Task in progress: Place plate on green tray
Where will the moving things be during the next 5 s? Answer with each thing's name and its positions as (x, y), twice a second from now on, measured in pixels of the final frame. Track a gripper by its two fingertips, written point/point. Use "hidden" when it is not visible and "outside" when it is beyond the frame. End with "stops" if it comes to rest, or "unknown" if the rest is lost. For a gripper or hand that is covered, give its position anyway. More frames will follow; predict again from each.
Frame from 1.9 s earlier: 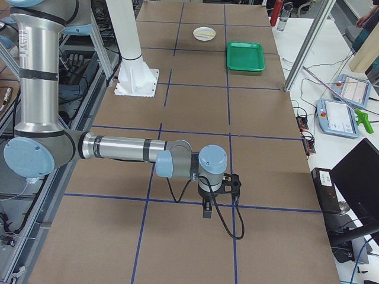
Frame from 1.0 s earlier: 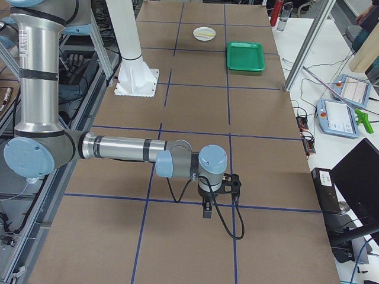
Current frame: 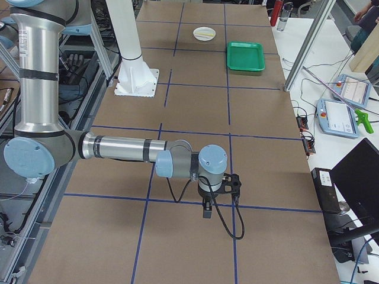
white plate with yellow utensils: (204, 34) (204, 34) (204, 34) (204, 34) (204, 34) (204, 34) (204, 35) (201, 36) (204, 37) (217, 40) (232, 43)
right gripper: outside outside (208, 24)/(208, 22) (207, 28)/(207, 26) (207, 30)/(207, 28) (207, 31)/(207, 29) (207, 31)/(207, 29) (205, 31)/(205, 30) (207, 32)/(208, 31) (219, 34)/(219, 33) (233, 36)/(233, 35)

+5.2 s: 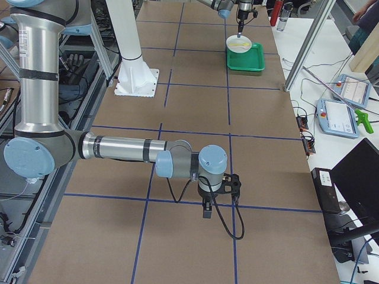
white plate with yellow utensils: (239, 44) (242, 48) (244, 52) (244, 55) stops
right gripper: (239, 37)/(239, 36) (241, 42)/(242, 40) (244, 46)/(244, 44) (243, 49)/(243, 47) (241, 49)/(241, 47) (237, 35)/(237, 34) (233, 22)/(233, 20) outside outside outside outside

